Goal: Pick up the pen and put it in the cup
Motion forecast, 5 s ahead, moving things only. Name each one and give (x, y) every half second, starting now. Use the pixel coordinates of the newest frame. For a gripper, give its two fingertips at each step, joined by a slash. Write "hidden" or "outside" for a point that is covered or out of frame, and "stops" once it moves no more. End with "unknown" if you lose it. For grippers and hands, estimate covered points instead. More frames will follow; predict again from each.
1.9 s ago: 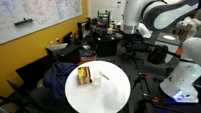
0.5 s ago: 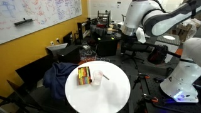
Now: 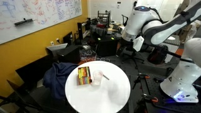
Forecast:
gripper: (120, 51)/(117, 57) (122, 52)/(115, 57) (122, 53)/(115, 57) (121, 53)/(114, 57) (120, 57)/(113, 59) (119, 60)/(111, 62) (115, 63)/(108, 65) (113, 69)/(106, 71) (112, 71)/(105, 73) (111, 71)/(104, 73) (111, 72)/(104, 75)

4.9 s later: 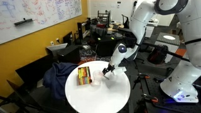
gripper: (111, 72)/(104, 75) (109, 72)/(102, 75) (108, 72)/(101, 75) (108, 70)/(101, 73) (110, 70)/(103, 73) (109, 71)/(103, 74) (109, 72)/(102, 75) (109, 72)/(103, 75) (108, 73)/(103, 75) (107, 74)/(105, 75) (106, 74)/(105, 74)

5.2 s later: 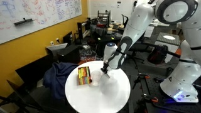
orange-capped pen: (106, 74) (105, 69) (105, 64) (103, 61) (101, 60) (100, 59) (99, 58) (99, 58) (98, 58) (96, 60) (93, 62)
gripper: (106, 72)/(105, 73) (106, 67)/(106, 67) (106, 64)/(105, 64) (104, 59)/(103, 60) (101, 58)/(100, 59) (100, 58)/(98, 59) (100, 57)/(98, 58) (100, 57)/(99, 58) (98, 57)/(97, 58) (97, 59)/(96, 60) (92, 62)/(91, 63)

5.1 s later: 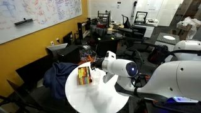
orange-capped pen: (92, 63) (96, 61) (96, 62) (96, 67) (96, 74) (96, 78) stops
gripper: (92, 62)/(91, 63) (97, 60)/(96, 61) (96, 61)/(95, 61) (94, 62)/(92, 63) (94, 61)/(90, 65) (97, 60)/(90, 66) (101, 57)/(93, 62) (100, 57)/(93, 61) (101, 58)/(93, 62) (102, 61)/(95, 65) (103, 63)/(97, 68)

